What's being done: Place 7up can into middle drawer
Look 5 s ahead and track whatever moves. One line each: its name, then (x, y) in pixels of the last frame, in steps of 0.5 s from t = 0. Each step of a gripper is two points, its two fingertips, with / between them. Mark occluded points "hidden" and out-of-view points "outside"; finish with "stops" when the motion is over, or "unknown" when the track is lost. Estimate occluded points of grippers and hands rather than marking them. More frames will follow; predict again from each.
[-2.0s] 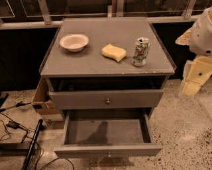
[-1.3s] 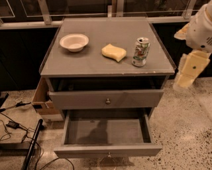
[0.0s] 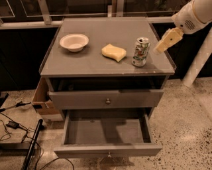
robot gripper: (156, 52)/(157, 34) (150, 53)/(151, 37) (143, 55)/(144, 40) (141, 58)/(141, 43) (137, 59)/(138, 44) (133, 60)/(135, 44) (131, 59)/(133, 44) (131, 55)/(134, 46) (132, 53)/(134, 47) (133, 53)/(135, 46) (136, 57)/(138, 48)

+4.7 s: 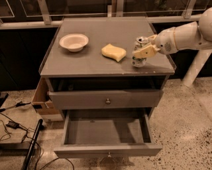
7up can: (141, 52) (146, 56) (144, 66) (139, 79) (132, 96) (127, 107) (124, 113) (122, 118) (118, 124) (116, 127) (116, 127)
robot gripper: (133, 54)/(135, 46) (138, 59)/(140, 49) (136, 69)/(138, 59) (131, 83)/(134, 72) (124, 101)/(127, 90) (120, 112)/(122, 101) (117, 119)/(119, 108) (114, 125)/(117, 113) (111, 129)/(113, 119) (109, 132)/(111, 121) (109, 132)/(111, 122)

